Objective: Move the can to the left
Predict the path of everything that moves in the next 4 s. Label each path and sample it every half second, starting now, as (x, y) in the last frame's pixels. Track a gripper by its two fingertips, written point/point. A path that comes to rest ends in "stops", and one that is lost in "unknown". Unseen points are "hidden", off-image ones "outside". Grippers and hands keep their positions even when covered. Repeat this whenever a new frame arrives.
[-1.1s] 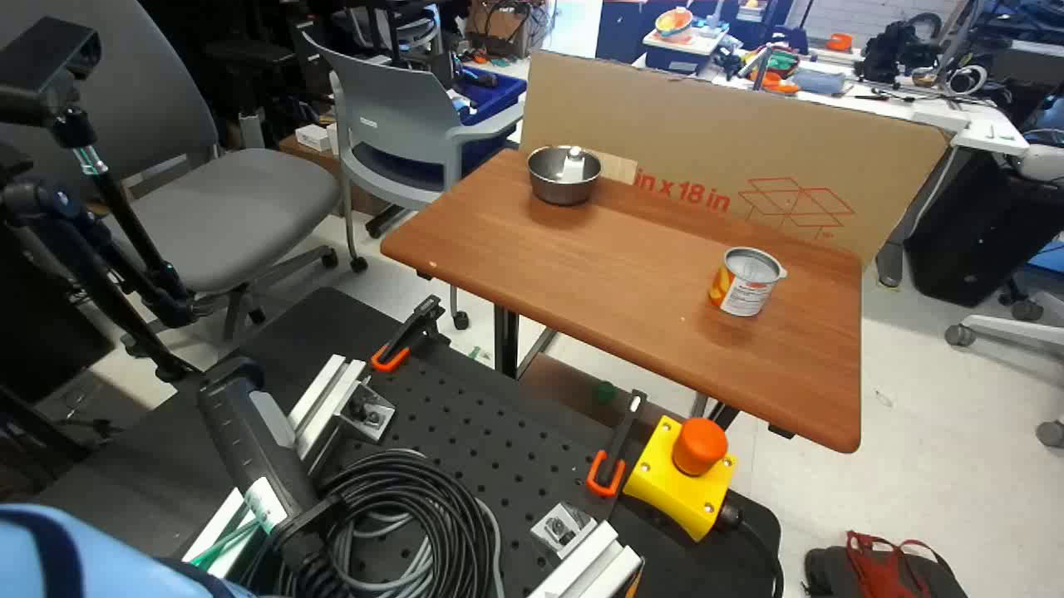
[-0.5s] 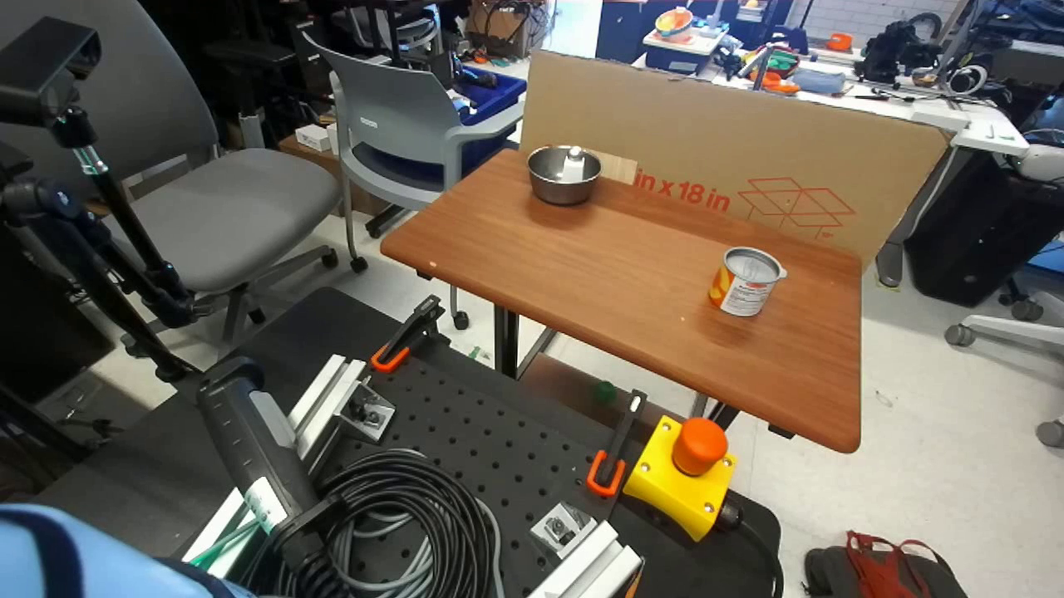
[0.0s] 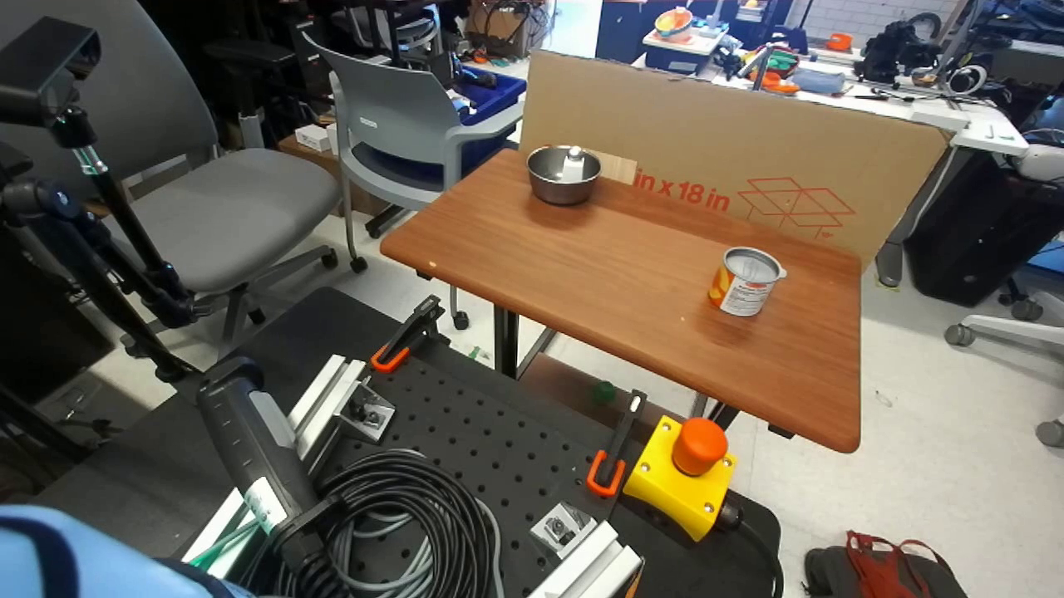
tin can with orange and white label: (747, 282) (747, 282) (747, 282) (747, 282) (747, 282) (747, 282) (731, 278) (671, 264) (592, 257)
black robot gripper: outside (898, 60)/(1018, 70) (921, 148)/(1047, 157) (921, 224)/(1051, 233) (899, 262)/(1030, 271) (873, 295)/(1001, 304) (816, 299)/(925, 303) (719, 274)/(801, 279) (617, 238)/(682, 244)

